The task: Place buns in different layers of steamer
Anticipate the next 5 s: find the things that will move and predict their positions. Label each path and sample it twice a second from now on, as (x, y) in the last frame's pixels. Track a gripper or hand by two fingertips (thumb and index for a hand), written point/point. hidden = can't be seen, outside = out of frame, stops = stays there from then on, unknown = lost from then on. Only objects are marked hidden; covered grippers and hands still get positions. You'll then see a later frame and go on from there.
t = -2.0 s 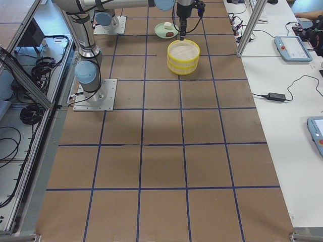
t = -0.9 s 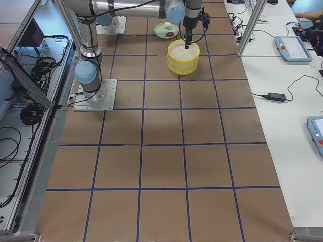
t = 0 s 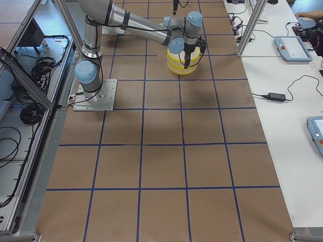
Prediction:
yellow steamer layer: (183, 53) (183, 53) (183, 53) (183, 53) (184, 54) (184, 55) (184, 59) (183, 69) (182, 70) (182, 71) (184, 61)
robot's left gripper: (174, 7)/(174, 14) (172, 15)/(171, 22) (170, 19)/(169, 26) (168, 21)/(167, 27) (167, 22)/(166, 27) (169, 22)/(169, 23) (174, 15)/(174, 16) (178, 21)/(178, 21) (178, 40)/(178, 40) (176, 42)/(176, 45) (178, 32)/(180, 38)
robot's right gripper: (186, 58)/(186, 68) (185, 58)/(185, 68) (184, 62)/(184, 67) (182, 63)/(182, 64) (180, 60)/(180, 60) (186, 58)/(186, 59) (188, 72)/(188, 73) (187, 82)/(187, 83) (186, 83)/(187, 84) (186, 82)/(186, 84) (186, 79)/(186, 80)

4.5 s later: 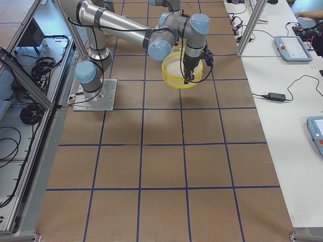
yellow steamer layer: (182, 71) (184, 62) (185, 53) (186, 47) (185, 47) (181, 50) stops
robot's left gripper: (176, 43)/(176, 45) (178, 33)/(179, 39) (179, 20)/(179, 27) (172, 26)/(171, 32) (169, 28)/(169, 34) (169, 31)/(169, 33) (173, 27)/(173, 27) (177, 20)/(177, 20) (178, 15)/(178, 16) stops
robot's right gripper: (186, 82)/(186, 84) (186, 80)/(186, 81) (186, 64)/(186, 65) (185, 53)/(185, 54) (183, 56)/(183, 56) (179, 57)/(179, 58) (178, 58)/(178, 59) (178, 59)/(178, 60) stops

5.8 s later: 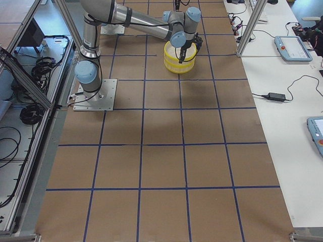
human hand: outside outside outside outside (315, 16)/(312, 17) (311, 17)/(309, 18) (306, 19)/(303, 20) (301, 21)/(298, 22) (303, 23)/(300, 23) (304, 24)/(301, 24) (306, 25)/(302, 25)
robot's left gripper: (177, 13)/(177, 13) (178, 15)/(178, 15) (180, 19)/(180, 20) (181, 34)/(182, 34) (181, 32)/(182, 35) (184, 11)/(184, 16) outside stops
robot's right gripper: (181, 58)/(180, 62) (184, 42)/(183, 52) (178, 29)/(177, 39) (178, 31)/(177, 41) (179, 31)/(179, 41) stops

